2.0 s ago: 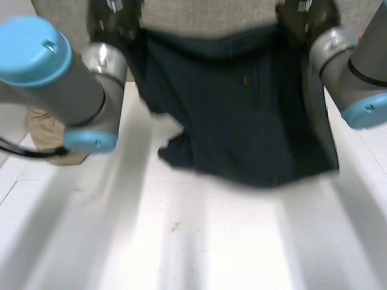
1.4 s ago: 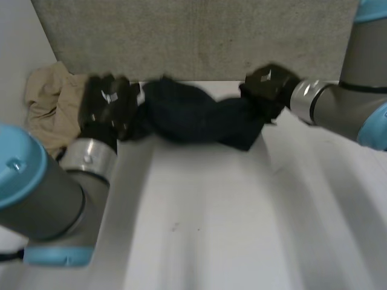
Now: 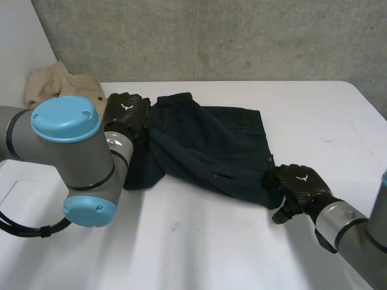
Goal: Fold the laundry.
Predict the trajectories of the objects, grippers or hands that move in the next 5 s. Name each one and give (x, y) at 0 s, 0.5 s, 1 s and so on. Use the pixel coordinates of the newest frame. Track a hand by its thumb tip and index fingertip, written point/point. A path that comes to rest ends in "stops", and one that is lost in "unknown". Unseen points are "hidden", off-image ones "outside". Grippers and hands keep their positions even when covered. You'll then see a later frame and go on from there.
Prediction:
dark navy shorts: (200, 148) (196, 144) (193, 140) (189, 136) (189, 135) (189, 133) (203, 190) (193, 196) stops
left robot hand: (144, 130)/(148, 109) (140, 135)/(145, 113) (136, 141)/(143, 119) (133, 148)/(138, 128) (133, 153)/(137, 135) (134, 158)/(136, 142) (123, 237)/(131, 213) (143, 152)/(162, 105) (158, 142)/(171, 117) (151, 141)/(160, 124) (141, 157)/(147, 143)
right robot hand: (276, 220)/(266, 180) (274, 185)/(264, 156) (273, 150)/(261, 131) (269, 143)/(256, 125) (262, 148)/(249, 131) (254, 153)/(241, 138) (279, 245)/(262, 228) (281, 243)/(263, 222) stops

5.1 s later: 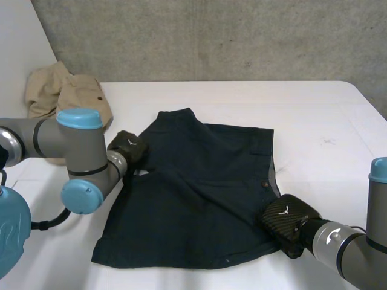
dark navy shorts: (191, 196) (190, 192) (192, 188) (198, 165) (204, 141) (204, 141) (204, 141) (223, 144) (243, 149) (240, 152) (236, 156)
left robot hand: (140, 162)/(146, 149) (99, 169)/(112, 128) (108, 270)/(126, 224) (130, 195)/(142, 161) (152, 119)/(159, 98) (153, 113)/(164, 77) (142, 145)/(156, 95) (139, 169)/(150, 118) (145, 155)/(157, 98) (160, 150)/(171, 96) (177, 160)/(186, 113)
right robot hand: (280, 245)/(262, 223) (276, 228)/(262, 202) (275, 221)/(262, 195) (267, 172)/(257, 151) (258, 122)/(251, 107) (257, 119)/(250, 101) (265, 145)/(255, 127) (290, 159)/(281, 138) (261, 152)/(249, 132) (233, 150)/(220, 131) (246, 151)/(233, 132)

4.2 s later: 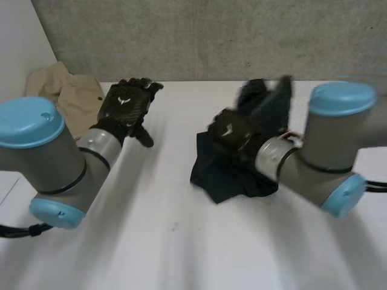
dark navy shorts: (243, 150) (239, 154) (234, 158) (230, 162) (230, 161) (230, 160) (226, 154) (243, 139) (261, 134) (260, 135) (252, 140)
left robot hand: (150, 144)/(161, 86) (167, 154)/(177, 103) (183, 164)/(192, 120) (200, 174)/(207, 137) (193, 175)/(213, 124) (188, 177)/(217, 114) (189, 178)/(218, 114) (190, 178)/(217, 115) (191, 182)/(216, 119) (192, 186)/(215, 124) (191, 186)/(216, 124)
right robot hand: (225, 150)/(212, 130) (238, 151)/(225, 131) (251, 151)/(239, 132) (264, 152)/(252, 133) (271, 172)/(263, 138) (272, 184)/(266, 142) (257, 159)/(247, 134) (301, 119)/(294, 106) (325, 116)/(319, 88) (303, 133)/(288, 98) (291, 144)/(273, 114)

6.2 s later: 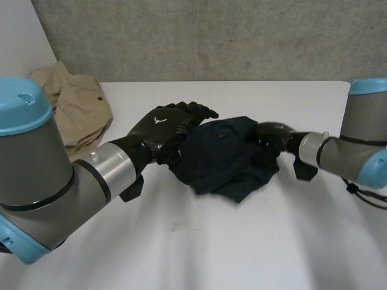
dark navy shorts: (224, 157) (320, 125) (354, 126) stops
khaki shorts: (68, 115) (68, 115) (68, 115) (68, 115) (68, 115) (73, 116) (157, 168) (211, 202) (209, 202) (200, 194) (189, 182)
left robot hand: (190, 180)/(216, 116) (190, 184)/(216, 120) (188, 183)/(211, 119) (164, 153)/(182, 89) (87, 144)/(102, 100) (87, 122)/(97, 96) (148, 148)/(164, 103) (166, 174)/(184, 115) (137, 179)/(148, 124) (126, 187)/(136, 135) (119, 197)/(129, 146)
right robot hand: (260, 157)/(250, 135) (352, 120)/(344, 103) outside outside (237, 207)/(206, 156) (258, 202)/(230, 149) (287, 189)/(265, 135) (273, 176)/(255, 134) (230, 164)/(213, 145) (226, 169)/(211, 152) (232, 178)/(218, 159)

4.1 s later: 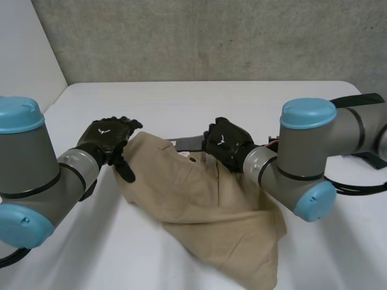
khaki shorts: (209, 202) (198, 191) (187, 180) (177, 169) (175, 163) (171, 139) (190, 141) (189, 151) (187, 160) (186, 165) (191, 166)
left robot hand: (131, 179)/(141, 126) (125, 189)/(134, 137) (118, 199)/(128, 148) (111, 209)/(121, 159) (117, 205)/(123, 164) (112, 106)/(114, 88) (127, 96)/(132, 79) (118, 133)/(126, 104) (110, 171)/(119, 130) (97, 212)/(106, 178) (119, 222)/(132, 188)
right robot hand: (221, 162)/(205, 147) (227, 171)/(212, 154) (233, 180)/(219, 161) (239, 188)/(227, 168) (243, 181)/(229, 156) (253, 124)/(238, 98) (242, 109)/(230, 88) (259, 153)/(235, 121) (277, 197)/(239, 154) (275, 213)/(240, 173) (266, 207)/(244, 185)

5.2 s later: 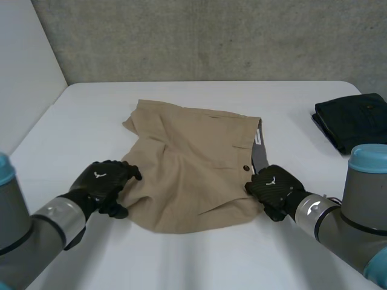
khaki shorts: (192, 167) (196, 179) (200, 191) (193, 164) (186, 137) (183, 136) (181, 142) (197, 175) (211, 187) (202, 88) (200, 94)
left robot hand: (125, 214)/(140, 178) (124, 212)/(138, 187) (124, 210)/(137, 196) (131, 189)/(141, 173) (138, 167)/(146, 150) (136, 150)/(143, 132) (131, 133)/(137, 115) (125, 187)/(133, 169) (122, 197)/(133, 181) (126, 124)/(134, 109) (123, 186)/(131, 171)
right robot hand: (266, 209)/(248, 189) (278, 213)/(256, 192) (290, 216)/(265, 195) (287, 204)/(263, 175) (284, 191)/(262, 155) (281, 176)/(263, 144) (278, 160)/(265, 136) (290, 208)/(271, 187) (295, 209)/(273, 188) (282, 127)/(266, 109) (255, 181)/(238, 162)

